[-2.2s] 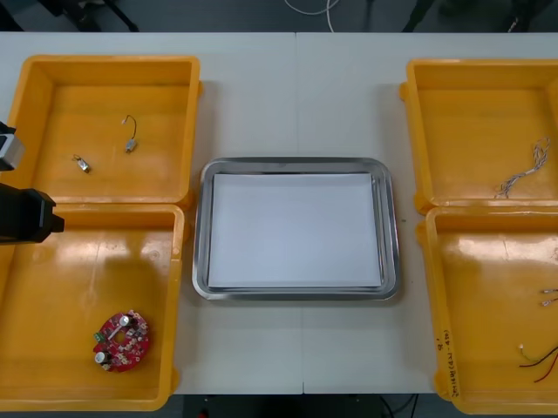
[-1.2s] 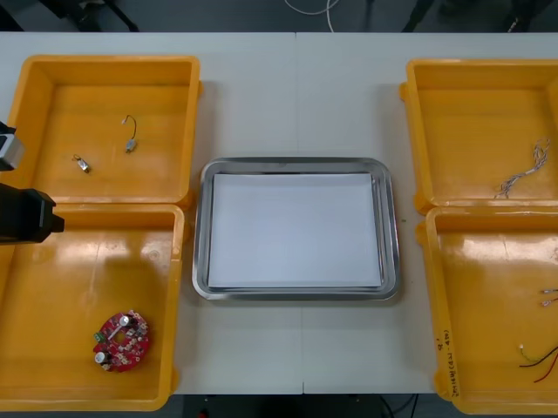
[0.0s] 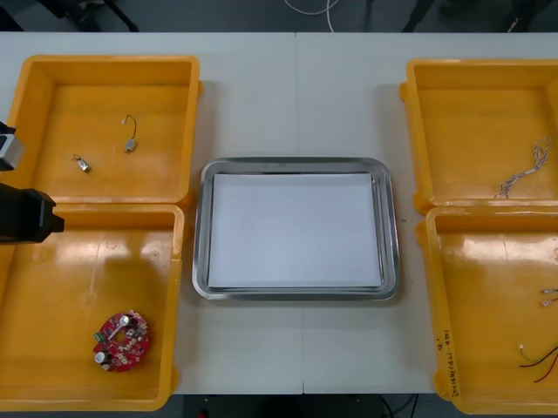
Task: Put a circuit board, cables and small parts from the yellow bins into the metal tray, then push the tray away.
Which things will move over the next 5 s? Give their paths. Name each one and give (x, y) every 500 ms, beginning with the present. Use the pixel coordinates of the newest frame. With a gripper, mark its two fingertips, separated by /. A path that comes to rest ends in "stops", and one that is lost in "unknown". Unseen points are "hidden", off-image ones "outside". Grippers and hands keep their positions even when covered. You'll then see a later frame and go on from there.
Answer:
robot's left gripper: (62, 226)/(29, 229) (62, 226)/(29, 229) (62, 226)/(29, 229) (62, 230)/(29, 232) (61, 233)/(28, 236) (60, 252)/(27, 258) (76, 281)/(45, 295) (86, 301)/(57, 318) (100, 312)/(72, 329) (111, 327)/(83, 343) (113, 328)/(84, 344)

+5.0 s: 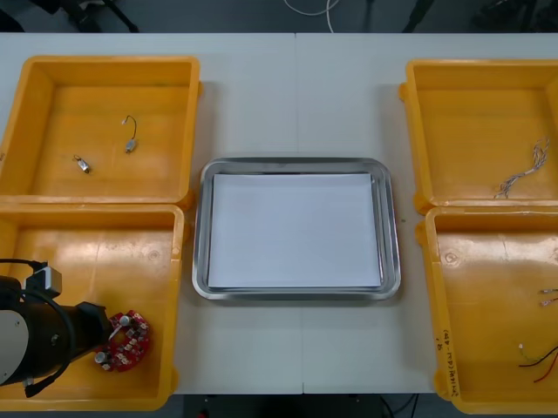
red round circuit board: (122, 341) (120, 344) (118, 348) (113, 351) (99, 354) (83, 324) (98, 284) (112, 245) (139, 223) (183, 226) (208, 236)
robot's left gripper: (113, 328)/(84, 344) (117, 329)/(90, 344) (104, 337)/(99, 340) (103, 338)/(100, 339) (86, 342)/(83, 344) (69, 312)/(66, 313) (65, 260)/(61, 262) (80, 215)/(76, 216) (132, 197)/(128, 197) (175, 201)/(171, 201) (200, 225)/(196, 225)
robot's right gripper: outside outside outside outside outside outside outside (556, 324)/outside (550, 326)/outside (553, 330)/outside outside

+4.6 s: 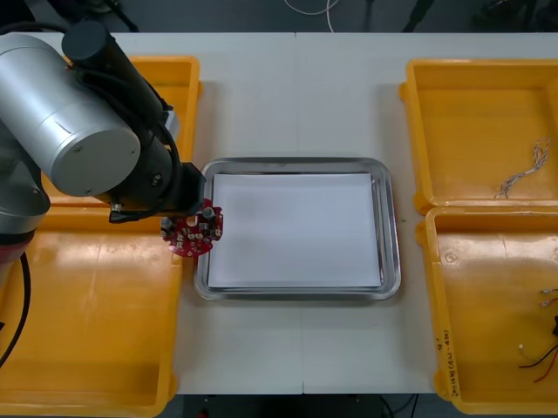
red round circuit board: (192, 226) (212, 238) (232, 249) (238, 254) (240, 254) stops
red, black and yellow cable: (549, 340) hidden hidden hidden (554, 197) (537, 206) (506, 212) (472, 214) (432, 216) (383, 222) (350, 237)
robot's left gripper: (182, 205)/(179, 205) (203, 228)/(199, 227) (228, 229)/(224, 229) (232, 233)/(229, 233) (235, 231)/(232, 231) (237, 231)/(229, 231) (249, 235)/(222, 232) (228, 220)/(199, 219) (182, 176)/(152, 178) (108, 154)/(76, 161) (57, 161)/(23, 169)
robot's right gripper: (556, 334)/outside outside outside outside outside outside (509, 209)/(510, 209) (483, 211)/(483, 211) (433, 211)/(433, 210) (378, 216)/(378, 215) (355, 225)/(355, 224)

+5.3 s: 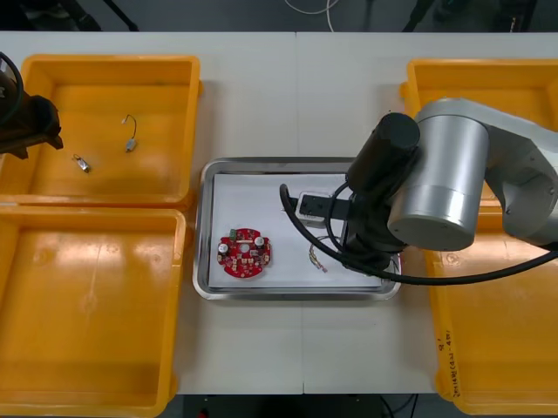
red, black and yellow cable: (345, 253) (331, 252) stops
small silver part: (83, 165) (83, 165) (83, 165) (83, 165) (83, 165) (83, 165) (83, 167) (84, 167) (88, 159) (91, 151) (133, 159)
robot's left gripper: (58, 146)/(27, 155) (59, 138)/(31, 149) (76, 145)/(50, 154) (96, 157)/(71, 166) (96, 165)/(71, 174) (96, 158)/(72, 167) (86, 162)/(82, 163) (85, 166)/(81, 167) (72, 149)/(67, 150) (87, 144)/(82, 145) (135, 143)/(130, 144)
robot's right gripper: (349, 243)/(350, 242) (331, 243)/(331, 243) (330, 246)/(331, 246) (332, 262)/(339, 236) (340, 262)/(346, 235) (360, 233)/(370, 205) (389, 174)/(406, 149) (424, 133)/(449, 119) (493, 114)/(526, 111) (541, 126)/outside (550, 119)/outside

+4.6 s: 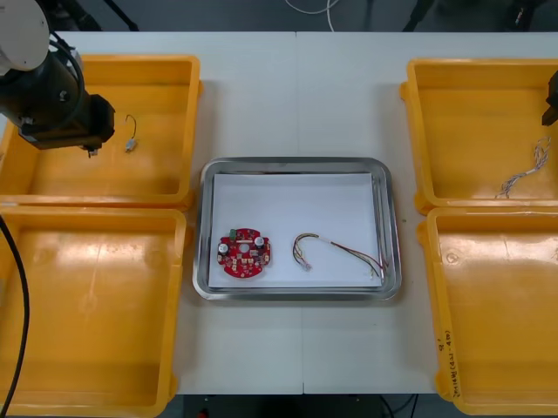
small silver part: (92, 150) (144, 162) (196, 173) (221, 188) (231, 199) stops
white twisted cable: (527, 169) (527, 169) (527, 169) (527, 169) (527, 169) (526, 169) (525, 170) (524, 167) (522, 160) (532, 139) (516, 117)
robot's left gripper: (97, 145)/(92, 145) (147, 145)/(142, 146) (200, 167)/(195, 167) (239, 179)/(234, 180) (233, 190)/(229, 192) (240, 189)/(222, 194) (246, 188)/(220, 195) (239, 185)/(212, 192) (190, 164)/(162, 174) (142, 149)/(112, 155) (134, 139)/(107, 138)
robot's right gripper: (546, 124)/outside (547, 119)/outside (532, 127)/(554, 146) (525, 148)/(545, 168) (519, 150)/(536, 170) (517, 159)/(533, 180) (513, 163)/(528, 184) (520, 173)/(520, 174) (520, 167)/(520, 167) (542, 139)/(543, 140) (525, 109)/(526, 109)

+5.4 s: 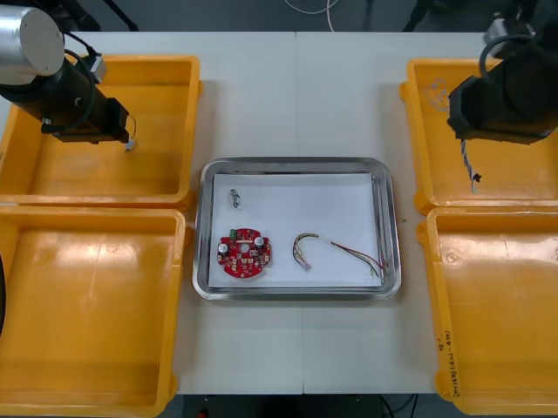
small silver part with hooked wire: (131, 138) (131, 138) hidden hidden hidden hidden (101, 147) (135, 146) (184, 164) hidden hidden
white twisted cable: (455, 131) (403, 172) (344, 187) (332, 194) (331, 196) (333, 196) stops
robot's left gripper: (125, 139)/(99, 140) (128, 138)/(104, 135) (143, 148)/(119, 145) (135, 146)/(129, 145) (134, 148)/(129, 147) (111, 141)/(105, 140) (104, 143)/(98, 141) (142, 142)/(135, 142) (189, 158)/(182, 159) (236, 170)/(230, 170) (246, 186)/(240, 187)
robot's right gripper: (459, 135)/(460, 135) (408, 175)/(408, 175) (349, 187)/(349, 187) (334, 189)/(334, 189) (335, 195)/(335, 195) (327, 209)/(337, 189) (333, 217)/(343, 192) (359, 190)/(375, 167) (382, 145)/(405, 122) (463, 145)/(494, 132) (525, 164)/outside

